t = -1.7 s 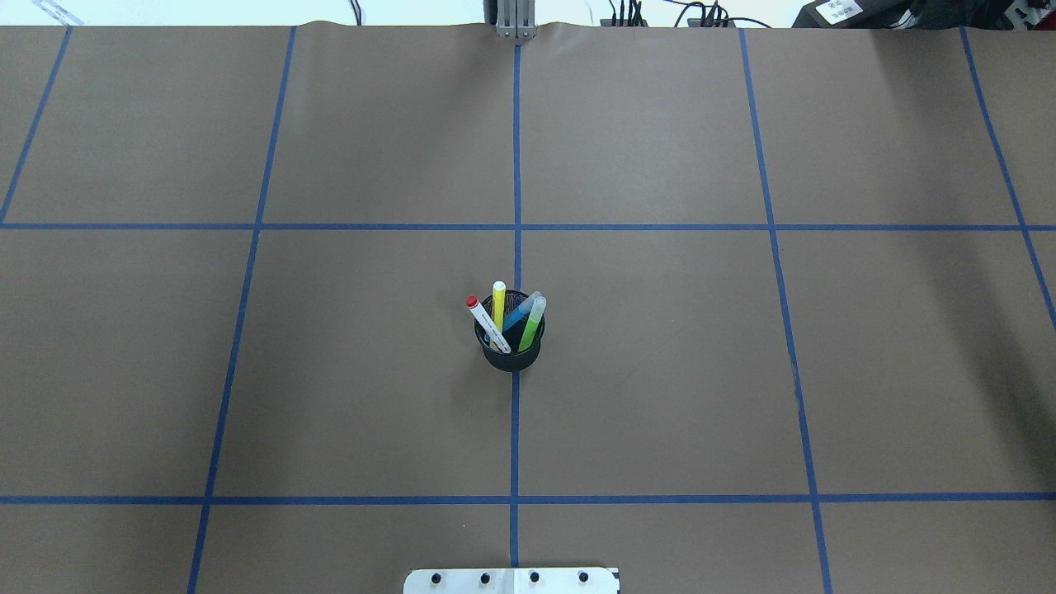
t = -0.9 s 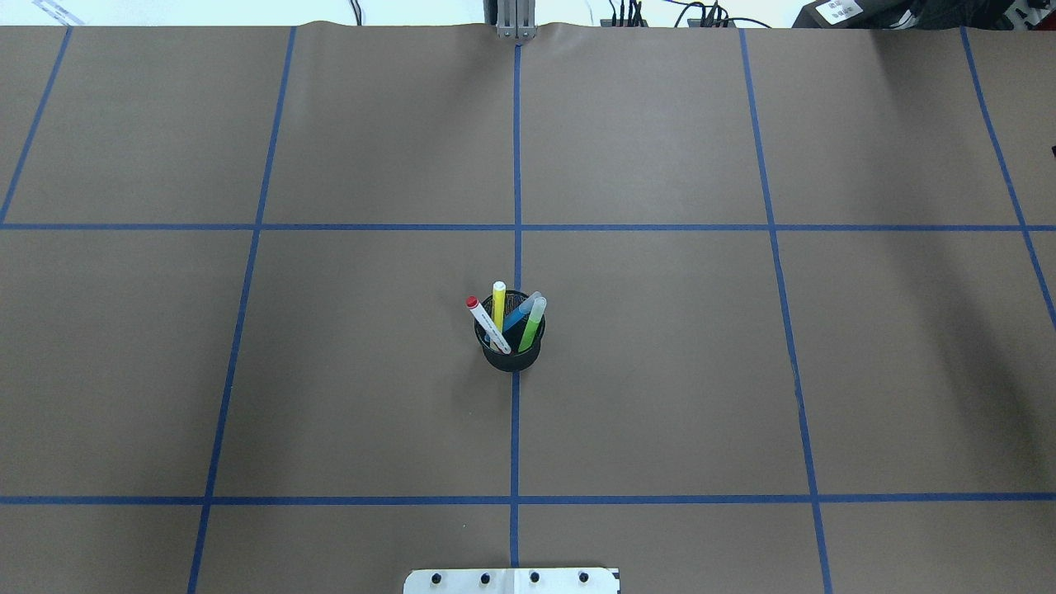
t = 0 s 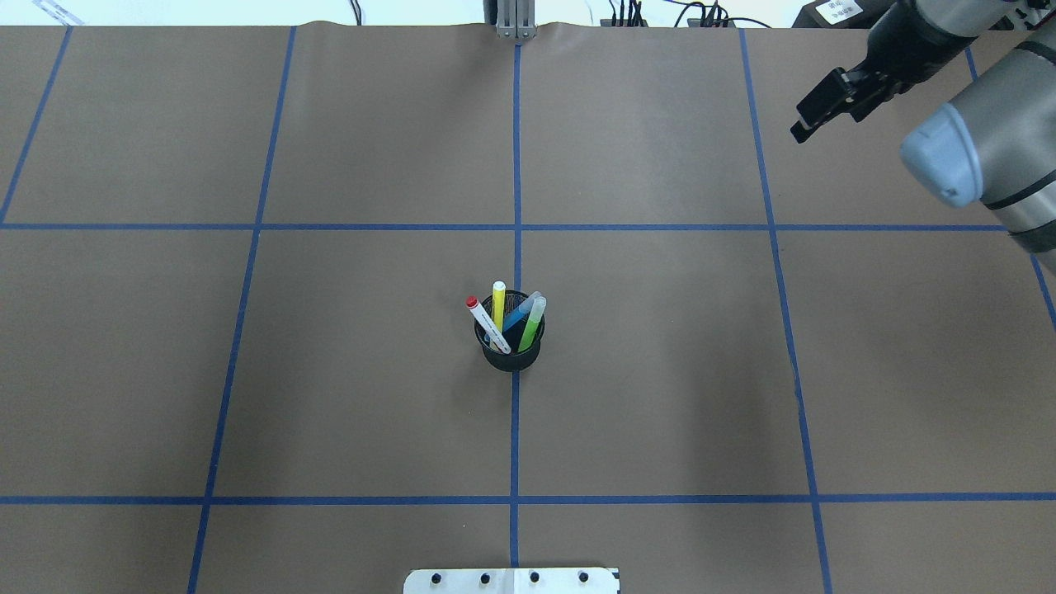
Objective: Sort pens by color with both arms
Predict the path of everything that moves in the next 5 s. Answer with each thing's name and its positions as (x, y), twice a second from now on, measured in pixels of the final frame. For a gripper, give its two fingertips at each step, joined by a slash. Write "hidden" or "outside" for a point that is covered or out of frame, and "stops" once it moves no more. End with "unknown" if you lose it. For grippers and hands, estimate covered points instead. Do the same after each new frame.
robot's right gripper: (795, 138)/(848, 119) (666, 175)/(719, 160) (573, 191)/(628, 182) (509, 215)/(564, 203) (494, 242)/(543, 225) (520, 266)/(565, 248) (513, 288)/(557, 271) (518, 295)/(550, 283) (523, 304)/(553, 293) (523, 308)/(547, 299) (523, 309)/(544, 301)

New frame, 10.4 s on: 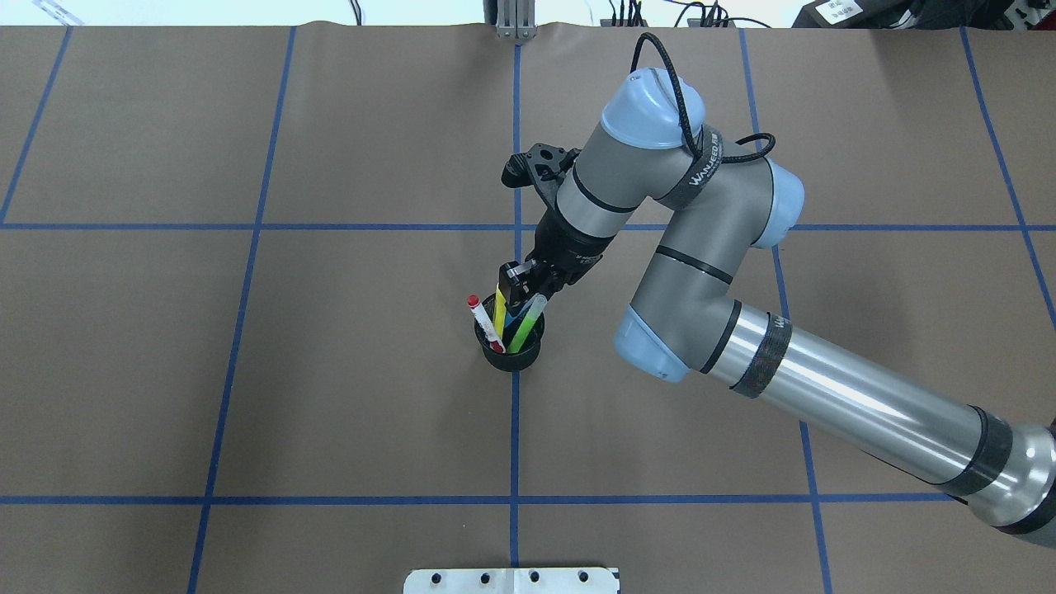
yellow highlighter pen: (500, 314) (500, 314) (500, 314) (500, 314) (500, 314) (499, 314) (498, 314) (497, 315) (490, 321) (484, 326) (481, 329)
robot's right gripper: (511, 309)/(536, 300) (506, 298)/(538, 287) (498, 293)/(534, 281) (503, 293)/(531, 284) (503, 295)/(533, 285) (512, 297)/(536, 289) (517, 298)/(532, 293) (519, 302)/(532, 298) (515, 310)/(525, 307) (510, 314)/(521, 311) (523, 289)/(533, 287)

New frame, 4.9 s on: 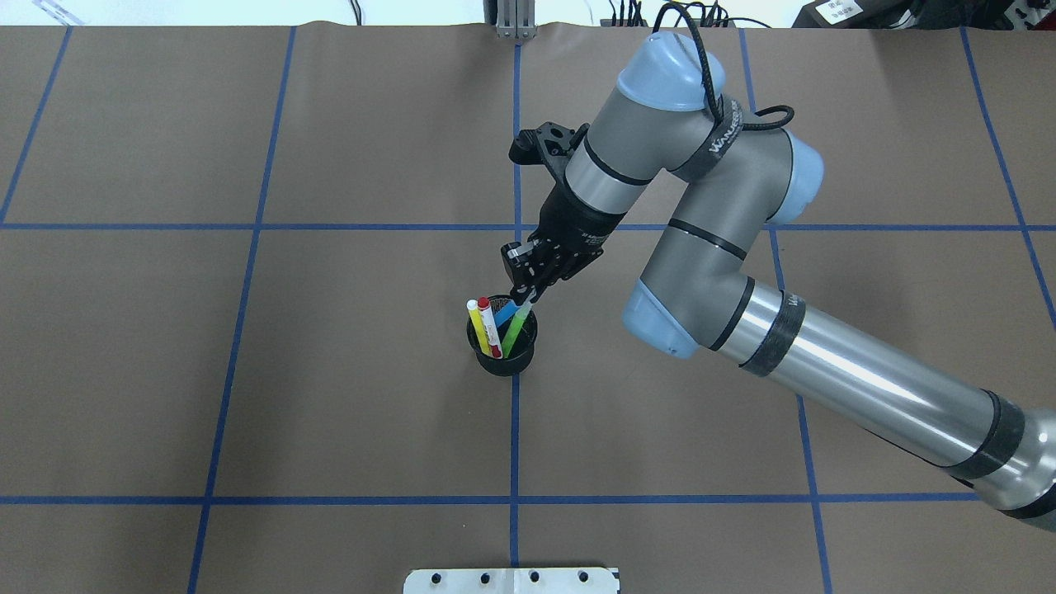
blue highlighter pen: (507, 312) (537, 274) (568, 237) (597, 198) (611, 148) (584, 122) hidden hidden hidden (569, 216) (569, 216)
robot's left gripper: outside outside outside outside (86, 189)/(145, 167) (248, 201)/(312, 170) (332, 206)/(403, 175) (359, 204)/(431, 174) (368, 201)/(439, 171) (379, 199)/(450, 169) (407, 204)/(477, 176)
robot's right gripper: (520, 294)/(530, 292) (549, 245)/(559, 245) (572, 209)/(584, 209) (607, 186)/(619, 186) (607, 128)/(619, 129) (575, 125)/(586, 127) (563, 148)/(574, 151) (569, 176)/(580, 178) (569, 185)/(583, 187) (560, 191)/(608, 193) (625, 170)/(685, 165)

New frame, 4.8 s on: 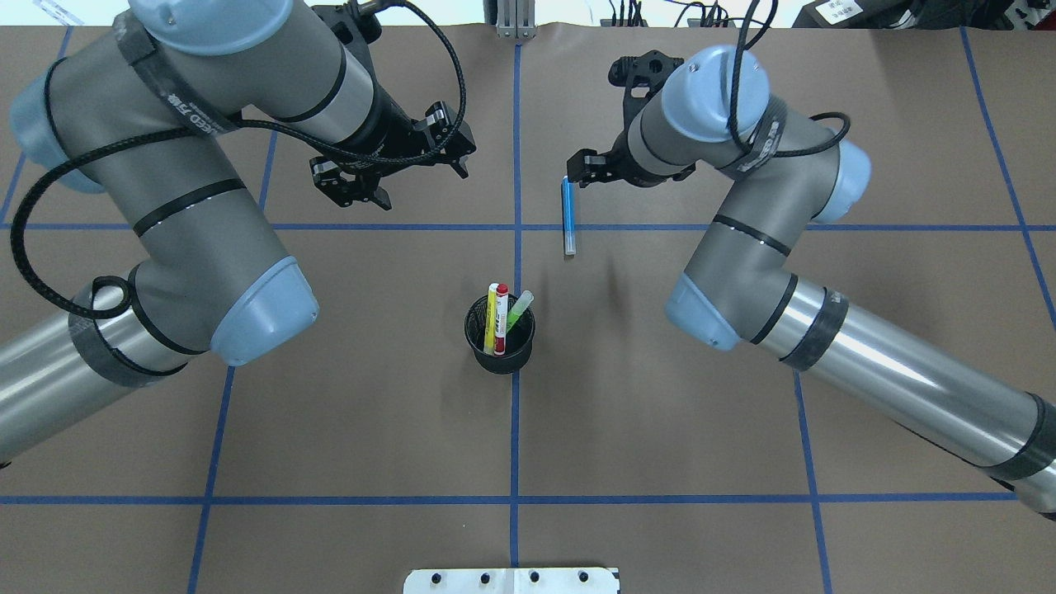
robot's left gripper: (393, 200)/(463, 171) (429, 224)/(497, 201) (457, 252)/(521, 237) (460, 258)/(519, 250) (474, 280)/(522, 275) (483, 304)/(528, 301) (485, 306)/(523, 304) (482, 305)/(520, 303) (484, 301)/(518, 299) stops
robot's right gripper: (588, 180)/(646, 179) (665, 154)/(725, 149) (712, 120)/(776, 116) (722, 110)/(786, 106) stops

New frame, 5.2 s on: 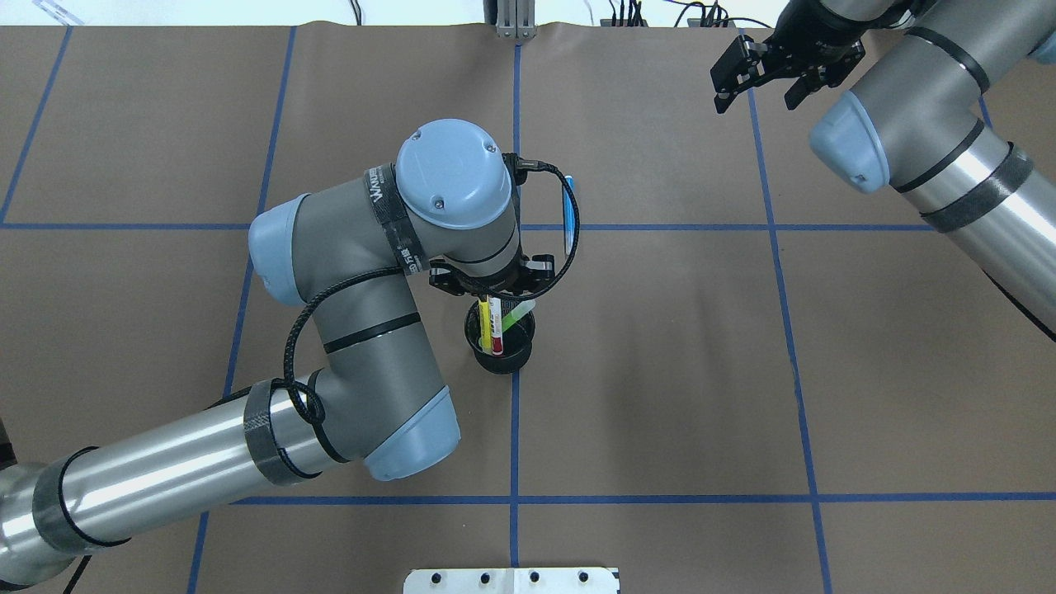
red and white marker: (497, 318) (497, 319) (499, 320) (502, 321) (503, 322) (503, 325) (511, 270) (520, 198) (526, 133) (515, 101) (512, 102)
robot's left gripper: (487, 294)/(518, 293) (488, 293)/(516, 293) (489, 293)/(512, 292) (489, 292)/(508, 292) (493, 292)/(506, 292) (493, 291)/(507, 291) (485, 255)/(500, 254) (483, 166)/(498, 163) (510, 92)/(523, 88) (496, 73)/(508, 69) (498, 88)/(510, 85)

